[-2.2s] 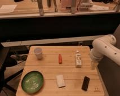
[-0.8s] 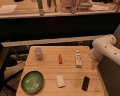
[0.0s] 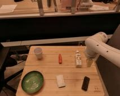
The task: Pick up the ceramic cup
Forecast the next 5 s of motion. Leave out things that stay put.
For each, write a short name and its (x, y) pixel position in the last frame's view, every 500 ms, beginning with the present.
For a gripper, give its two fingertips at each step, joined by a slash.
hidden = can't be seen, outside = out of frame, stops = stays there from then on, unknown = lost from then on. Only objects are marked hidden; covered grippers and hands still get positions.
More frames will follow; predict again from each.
robot's right gripper: (89, 67)/(85, 54) (84, 64)/(79, 51) (80, 61)/(74, 49) (75, 58)/(68, 46) (70, 56)/(63, 45) (65, 54)/(57, 43) (62, 52)/(54, 42) (60, 50)/(51, 41) (56, 49)/(47, 41) (53, 49)/(43, 41) (50, 49)/(39, 42)

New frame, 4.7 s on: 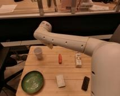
grey translucent cup: (38, 53) (38, 53) (38, 53) (38, 53) (38, 53) (38, 53) (38, 53) (38, 53) (37, 52) (37, 52) (38, 50)
robot's right gripper: (53, 49)/(42, 41) (49, 50)/(39, 42) (47, 51)/(36, 44) (46, 51)/(36, 45) (46, 52)/(36, 46) (46, 52)/(36, 47) (46, 53)/(35, 48) (45, 53)/(35, 48) (43, 52)/(37, 49) (41, 49)/(40, 49) (41, 48)/(41, 48)

